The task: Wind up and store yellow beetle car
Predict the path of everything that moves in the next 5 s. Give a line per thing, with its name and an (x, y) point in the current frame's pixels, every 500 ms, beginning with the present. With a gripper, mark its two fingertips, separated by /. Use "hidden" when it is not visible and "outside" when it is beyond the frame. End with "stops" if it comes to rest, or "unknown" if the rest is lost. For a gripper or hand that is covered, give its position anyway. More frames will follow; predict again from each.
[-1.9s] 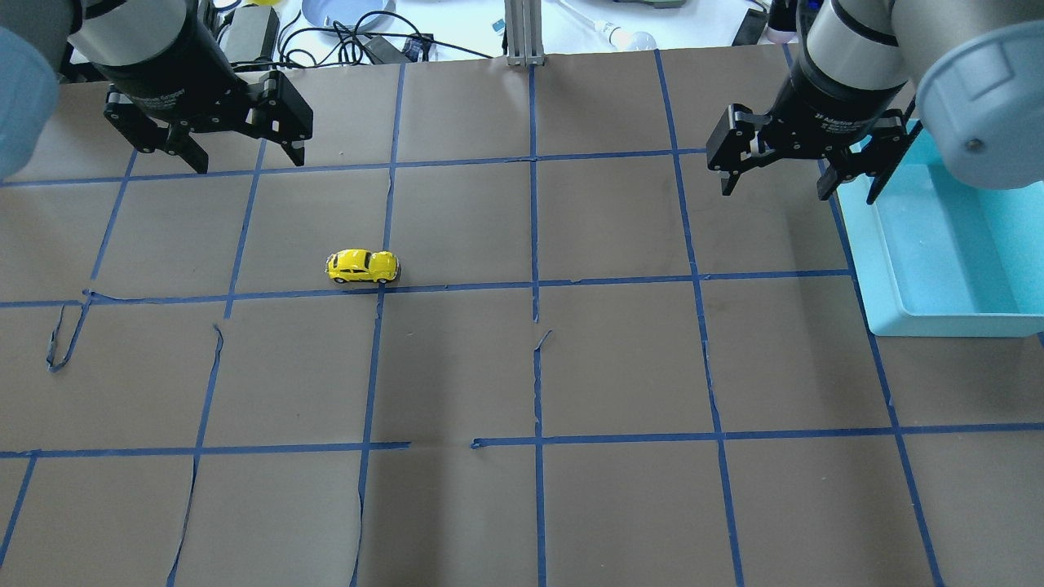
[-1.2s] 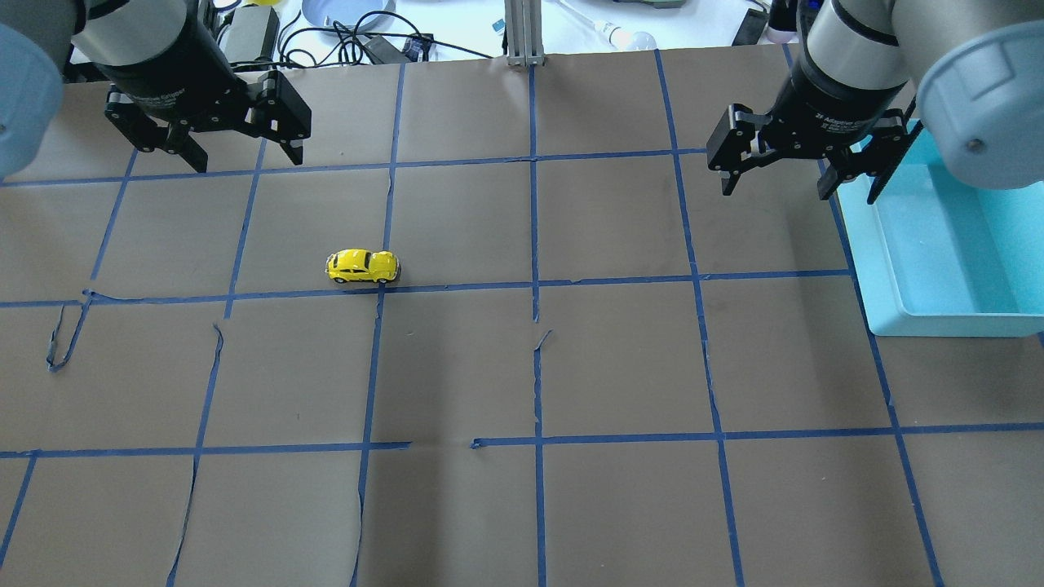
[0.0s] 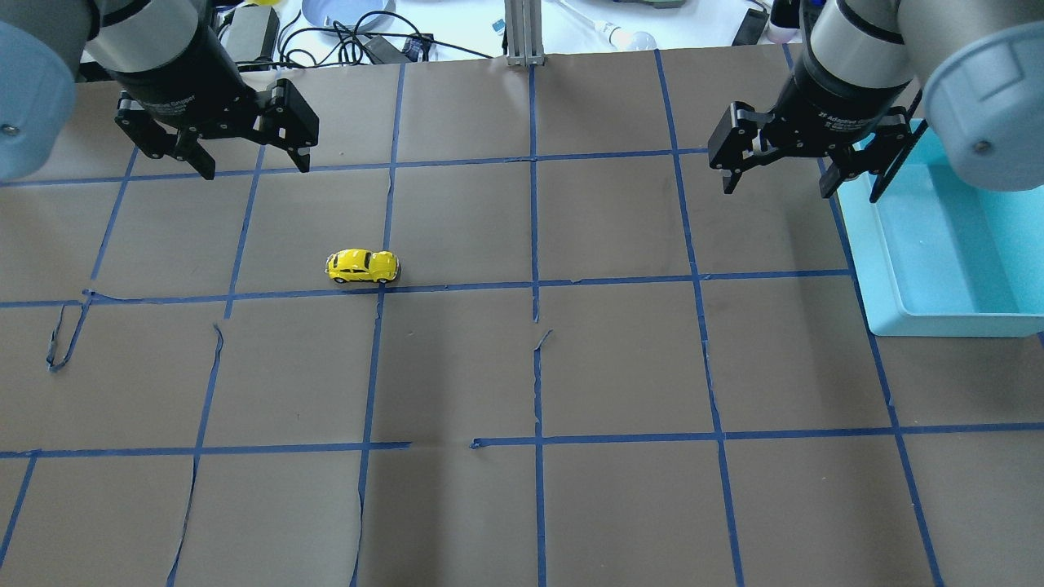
robot's left gripper: (217, 173)/(303, 165) (216, 172)/(302, 165) (215, 175)/(302, 169) (213, 175)/(299, 175) (242, 200)/(306, 230) (290, 220)/(322, 267) (327, 214)/(336, 265) (349, 221)/(345, 268) (359, 227)/(351, 272) (363, 235)/(356, 281) (364, 243)/(359, 285)

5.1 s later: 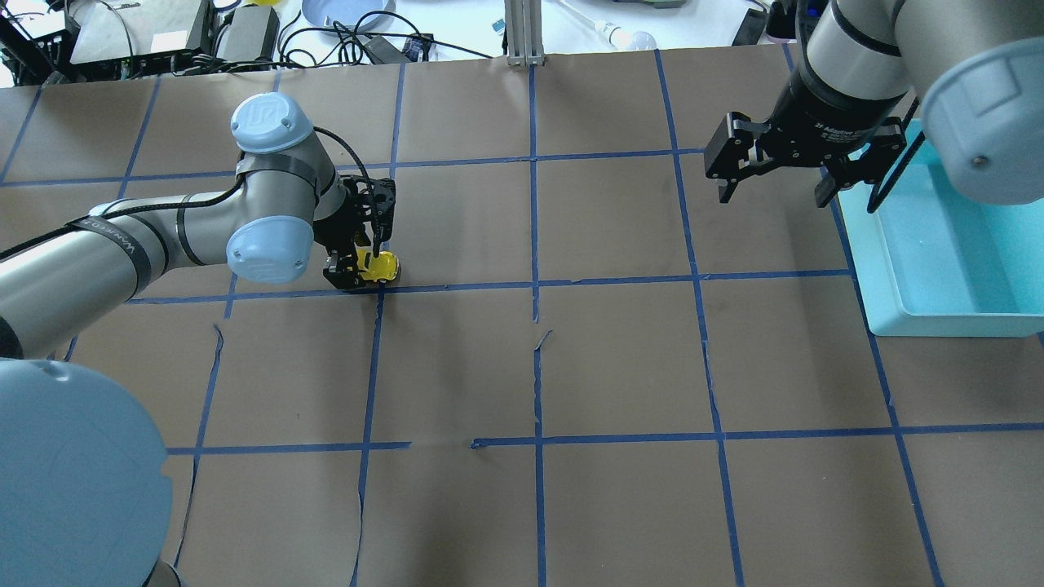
yellow beetle toy car: (362, 266) (362, 266) (349, 264) (333, 264) (306, 264) (291, 264) (278, 264) (264, 264) (343, 260) (538, 248) (721, 235)
robot's left gripper: (364, 244)/(359, 284) (363, 253)/(360, 276) (352, 249)/(349, 272) (335, 252)/(333, 274) (310, 251)/(308, 274) (285, 251)/(283, 274) (268, 252)/(267, 275) (258, 250)/(257, 274) (257, 231)/(254, 280) (293, 213)/(296, 263) (319, 178)/(349, 222)

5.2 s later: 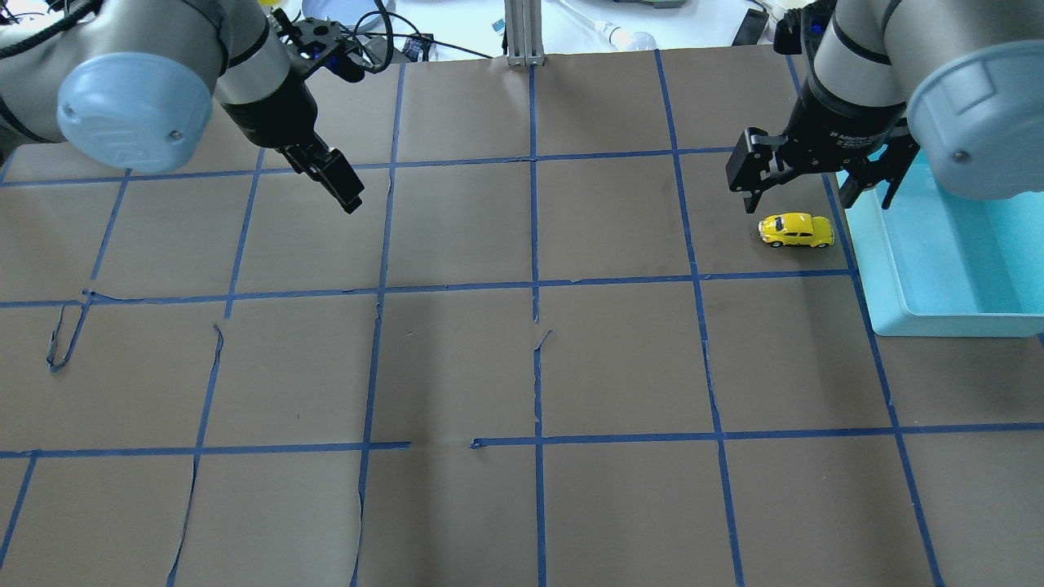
yellow beetle toy car: (796, 230) (796, 230) (796, 230) (796, 230) (796, 230) (796, 230) (798, 230) (815, 210) (851, 164) (929, 160) (963, 201)
robot's left gripper: (306, 171)/(353, 207) (273, 167)/(347, 179) (266, 179)/(347, 180) (255, 173)/(340, 173) (250, 175)/(336, 176) (246, 172)/(333, 174) (244, 169)/(332, 172) (231, 162)/(318, 166) stops
robot's right gripper: (751, 205)/(838, 201) (761, 200)/(835, 171) (807, 209)/(844, 163) (813, 219)/(823, 170) (803, 221)/(806, 174) (795, 238)/(798, 193) (801, 252)/(803, 214) (806, 231)/(808, 208) (829, 174)/(831, 150) (945, 166)/(944, 142) (986, 215)/(983, 191)

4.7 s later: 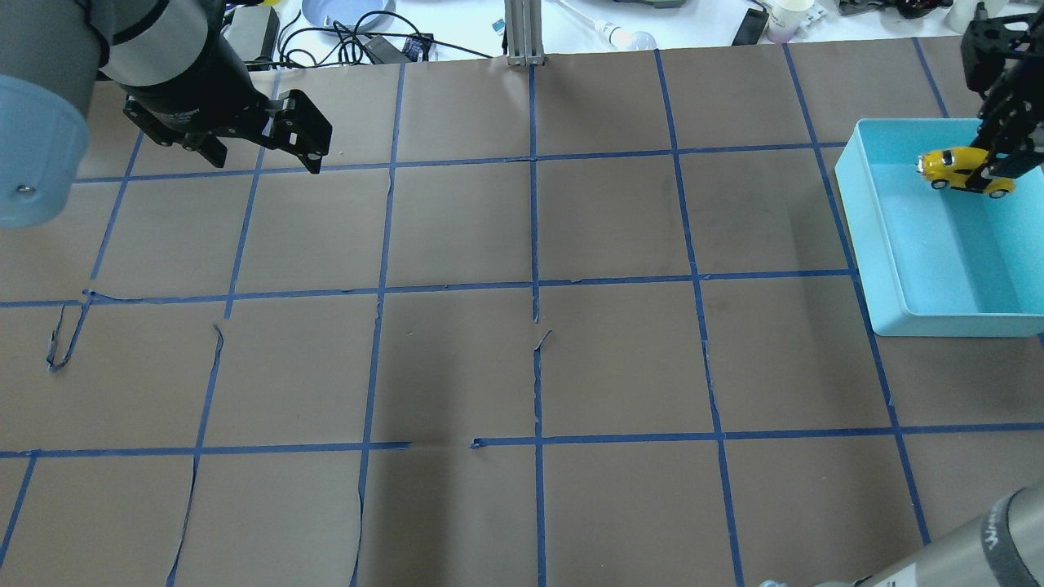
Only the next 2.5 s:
yellow beetle toy car: (966, 171) (961, 214) (931, 232) stops
robot's right gripper: (977, 184)/(973, 160) (975, 226)/(973, 202) (958, 238)/(956, 208) (985, 219)/(1003, 171) (1003, 169)/outside (912, 149)/(1006, 161)

